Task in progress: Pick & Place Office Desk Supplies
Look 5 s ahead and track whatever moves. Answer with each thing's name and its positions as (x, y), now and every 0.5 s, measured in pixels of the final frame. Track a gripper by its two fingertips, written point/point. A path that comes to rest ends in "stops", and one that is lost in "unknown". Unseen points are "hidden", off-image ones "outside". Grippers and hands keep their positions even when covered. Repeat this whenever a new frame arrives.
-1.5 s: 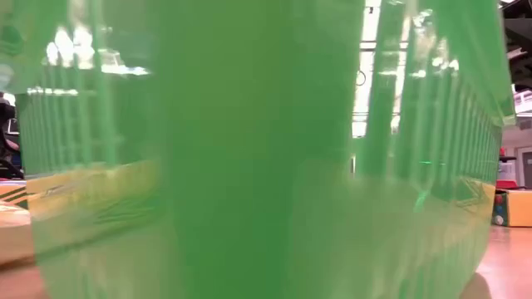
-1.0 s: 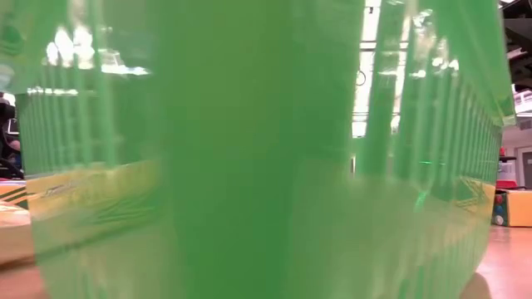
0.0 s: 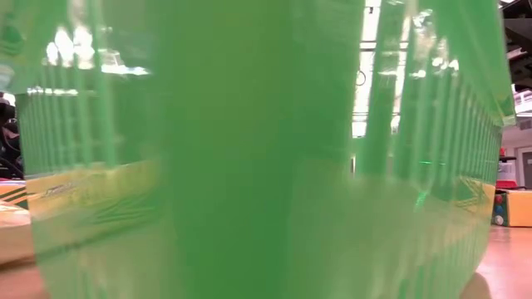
robot's left gripper: (149, 75)/(144, 67) (149, 75)/(144, 67) (149, 75)/(144, 67) (149, 72)/(144, 64) (149, 48)/(145, 40) (151, 64)/(151, 58) (150, 64)/(151, 58) (151, 71)/(151, 64) (151, 74)/(151, 67) (149, 77)/(143, 69) (151, 91)/(144, 79)
robot's right gripper: (499, 28)/(459, 49) (499, 28)/(459, 49) (499, 28)/(459, 49) (499, 28)/(459, 49) (499, 31)/(458, 43) (445, 66)/(423, 82) (431, 68)/(413, 85) (416, 62)/(404, 79) (403, 75)/(397, 89) (408, 85)/(400, 99) (407, 114)/(399, 132)

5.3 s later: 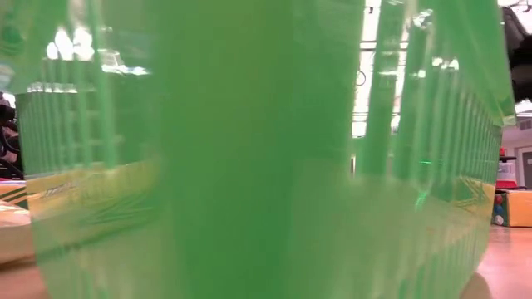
yellow and green crayon box: (519, 208) (519, 208) (519, 208) (519, 208) (518, 207) (514, 206) (510, 205) (480, 188) (374, 121) hidden hidden
robot's left gripper: (153, 100)/(144, 87) (153, 110)/(144, 100) (152, 113)/(144, 103) (152, 113)/(143, 103) (152, 113)/(143, 102) (152, 113)/(143, 102) (152, 113)/(143, 102) (152, 113)/(143, 102) (152, 113)/(143, 101) (157, 90)/(146, 72) (164, 47)/(154, 25)
robot's right gripper: (399, 127)/(391, 141) (424, 145)/(406, 154) (505, 165)/(471, 174) (498, 186)/(462, 189) (485, 187)/(457, 193) (495, 206)/(469, 210) (497, 203)/(497, 204) (450, 170)/(450, 170) (330, 85)/(330, 85) (274, 11)/(274, 11) outside

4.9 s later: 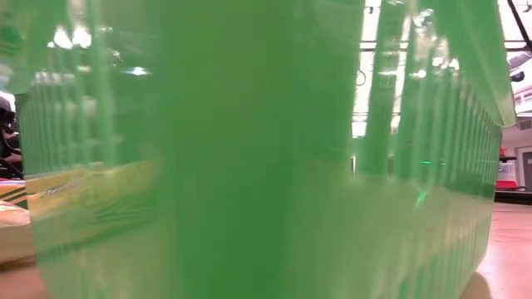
robot's left gripper: (161, 51)/(149, 28) (189, 50)/(188, 31) (218, 55)/(226, 41) (221, 45)/(226, 27) (224, 48)/(231, 30) (225, 54)/(231, 47) (225, 57)/(229, 54) (214, 76)/(219, 74) (209, 85)/(215, 85) (211, 85)/(216, 84) (217, 88)/(222, 87)
robot's right gripper: outside (246, 12)/(246, 12) (249, 20)/(249, 20) (248, 24)/(248, 24) (248, 23)/(248, 23) (246, 29)/(246, 29) (244, 32)/(245, 32) (237, 28)/(250, 36) outside/(260, 3) outside (432, 9)/(405, 30)

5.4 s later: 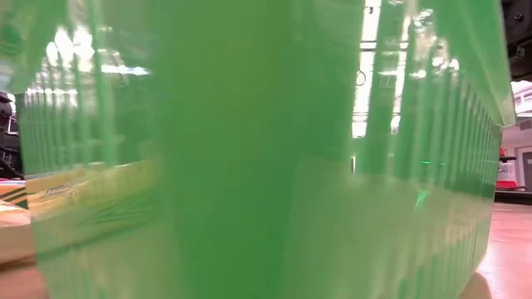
robot's left gripper: (195, 92)/(201, 91) (180, 104)/(185, 102) (159, 126)/(164, 125) (139, 145)/(146, 145) (129, 149)/(136, 150) (123, 154)/(130, 155) (110, 153)/(133, 155) (123, 140)/(143, 142) (164, 118)/(176, 117) (181, 112)/(171, 102) (157, 121)/(138, 101)
robot's right gripper: (435, 9)/(407, 30) (435, 10)/(407, 31) (430, 14)/(404, 35) (430, 16)/(404, 37) (429, 17)/(404, 37) (429, 17)/(404, 37) (426, 19)/(402, 39) (426, 19)/(402, 38) (425, 19)/(401, 39) (421, 22)/(399, 41) (416, 26)/(396, 45)

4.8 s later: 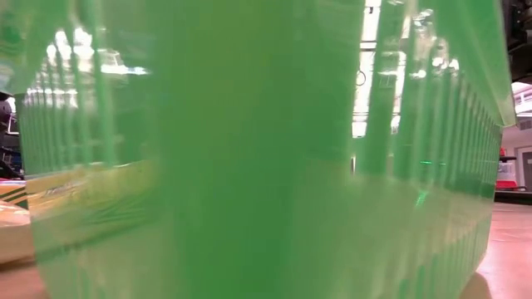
robot's left gripper: (171, 109)/(155, 94) (127, 127)/(102, 99) (83, 130)/(47, 85) (74, 157)/(37, 105) (79, 187)/(50, 144) (67, 203)/(39, 166) (61, 199)/outside (85, 157)/(7, 165) (91, 151)/(16, 148) (87, 187)/(9, 193) (115, 192)/(70, 210)
robot's right gripper: (417, 25)/(397, 44) (415, 31)/(395, 50) (413, 42)/(394, 59) (412, 51)/(394, 67) (412, 54)/(394, 70) (408, 58)/(391, 72) (407, 58)/(391, 72) (404, 61)/(389, 74) stops

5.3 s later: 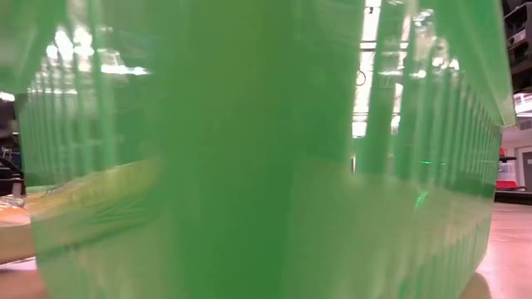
robot's left gripper: (142, 183)/(112, 201) (120, 159)/(78, 174) (105, 172)/(62, 186) (108, 184)/(77, 195) (107, 188)/(107, 188) (121, 150)/(121, 150) (138, 118)/(138, 118) (165, 82)/(165, 82) (181, 57)/(181, 57) (173, 60)/(173, 60) (189, 53)/(189, 53)
robot's right gripper: (401, 63)/(388, 75) (401, 64)/(388, 76) (401, 64)/(388, 76) (401, 65)/(388, 76) (401, 65)/(388, 76) (401, 65)/(388, 76) (376, 79)/(363, 85) (360, 81)/(344, 87) (281, 86)/(276, 89) (261, 77)/(262, 80) (257, 66)/(257, 70)

